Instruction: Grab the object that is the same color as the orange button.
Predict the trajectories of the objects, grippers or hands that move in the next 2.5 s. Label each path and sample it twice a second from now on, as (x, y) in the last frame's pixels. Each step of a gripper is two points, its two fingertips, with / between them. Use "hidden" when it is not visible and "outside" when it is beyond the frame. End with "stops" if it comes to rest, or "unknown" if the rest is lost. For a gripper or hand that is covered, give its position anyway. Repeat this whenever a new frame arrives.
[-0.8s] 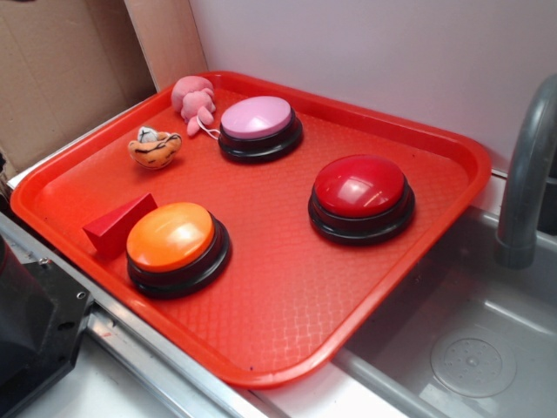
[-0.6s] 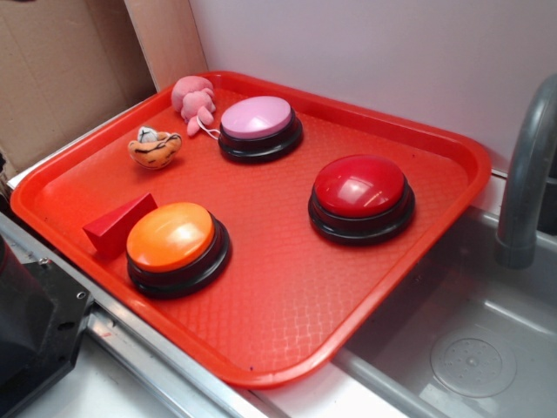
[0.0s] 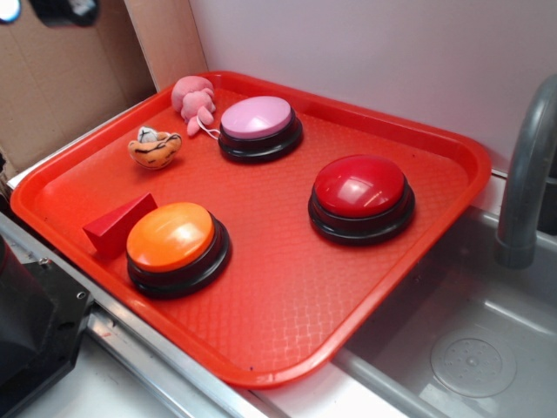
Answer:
orange tiger plush toy: (154, 148) (155, 148) (158, 145) (159, 144) (151, 150) (124, 117)
robot's right gripper: (17, 24)/(80, 25) (63, 88)/(135, 77) (92, 140)/(152, 122) (132, 164)/(186, 144) (133, 163)/(171, 151) (119, 101)/(156, 100)

